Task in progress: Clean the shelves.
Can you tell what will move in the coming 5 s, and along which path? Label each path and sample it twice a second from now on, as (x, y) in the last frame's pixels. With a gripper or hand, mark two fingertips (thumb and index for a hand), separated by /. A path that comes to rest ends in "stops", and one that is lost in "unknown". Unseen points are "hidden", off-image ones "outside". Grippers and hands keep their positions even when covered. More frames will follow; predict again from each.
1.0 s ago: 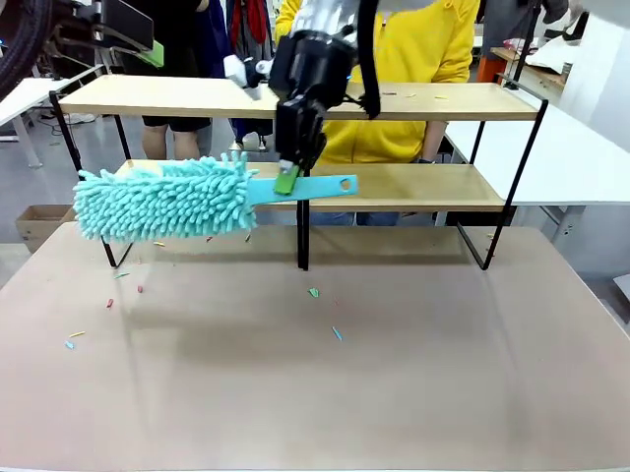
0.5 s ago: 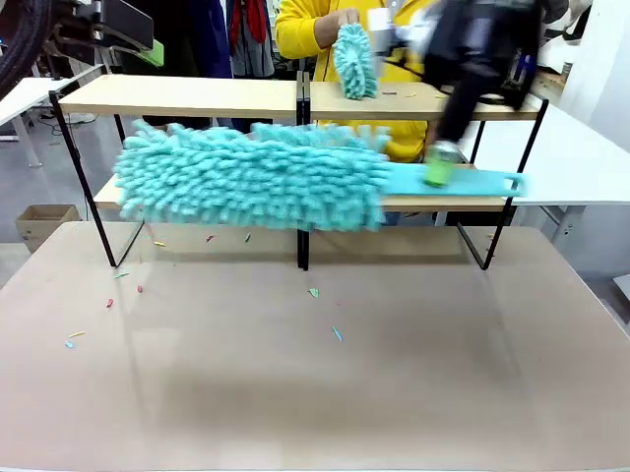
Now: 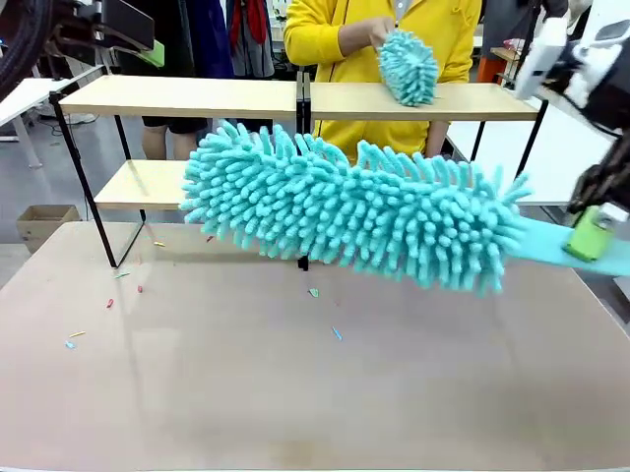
turquoise microfiber duster: (392, 213) (376, 208) (422, 192) (474, 138) (502, 94) (542, 64) hidden hidden hidden hidden hidden
turquoise microfiber duster: (406, 66) (449, 69) (469, 72) hidden hidden (446, 90) hidden hidden hidden (282, 203) (248, 205)
hand on the left: (392, 37)/(390, 47) (420, 43)/(417, 55) (435, 45)/(430, 59) outside outside (351, 144)/(345, 150) (326, 171)/(320, 178) (285, 216)/(279, 224) (284, 207)/(280, 215) (271, 159)/(265, 168) (253, 152)/(246, 160)
hand on the right: outside outside outside outside (421, 204)/(419, 216) (418, 205)/(416, 217) (408, 210)/(409, 221) (397, 217)/(402, 226) (390, 212)/(395, 221) (382, 185)/(379, 198) (375, 181)/(371, 194)
robot's right gripper: (571, 256)/(578, 254) (528, 235)/(533, 232) (596, 226)/(605, 221) outside outside outside outside outside outside outside outside

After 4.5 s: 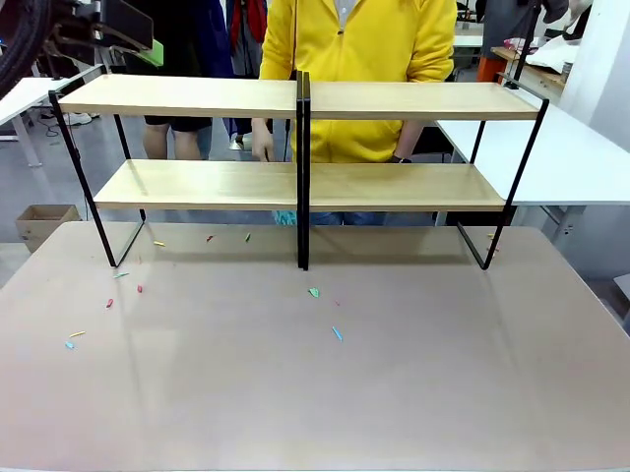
turquoise microfiber duster: hidden hidden (618, 9) (568, 104) (517, 199) (467, 294) (466, 293) (466, 291) (475, 353) (474, 364) (474, 364)
turquoise microfiber duster: (282, 203) (248, 205) (215, 206) (223, 203) (231, 200) (239, 197) hidden hidden hidden hidden hidden
hand on the left: (271, 159)/(265, 168) (253, 152)/(246, 160) (236, 146)/(227, 152) (241, 147)/(232, 153) (246, 148)/(237, 154) (251, 149)/(241, 154) (259, 183)/(252, 190) (268, 217)/(263, 226) (267, 217)/(261, 225) (262, 216)/(256, 224) (262, 213)/(259, 223)
hand on the right: (382, 185)/(379, 198) (375, 181)/(371, 194) (368, 177)/(363, 190) (368, 178)/(363, 191) (367, 179)/(362, 192) (366, 180)/(361, 193) (374, 198)/(373, 209) (381, 215)/(385, 225) (382, 215)/(386, 226) (378, 212)/(382, 223) (376, 206)/(378, 218)
robot's left gripper: (162, 58)/(99, 57) (162, 58)/(99, 57) (179, 93)/(121, 89) (144, 162)/(126, 169) (135, 254)/(148, 243) (112, 228)/(128, 216) (43, 201)/(52, 179) (72, 217)/(80, 200) (74, 218)/(82, 203) (120, 208)/(132, 214) (99, 201)/(113, 212)
robot's right gripper: outside outside outside outside (581, 294)/(584, 294) (583, 306)/(587, 305) (584, 308)/(587, 307) (574, 304)/(581, 303) (576, 292)/(589, 287) (577, 231)/(594, 191) (552, 203)/(565, 152)

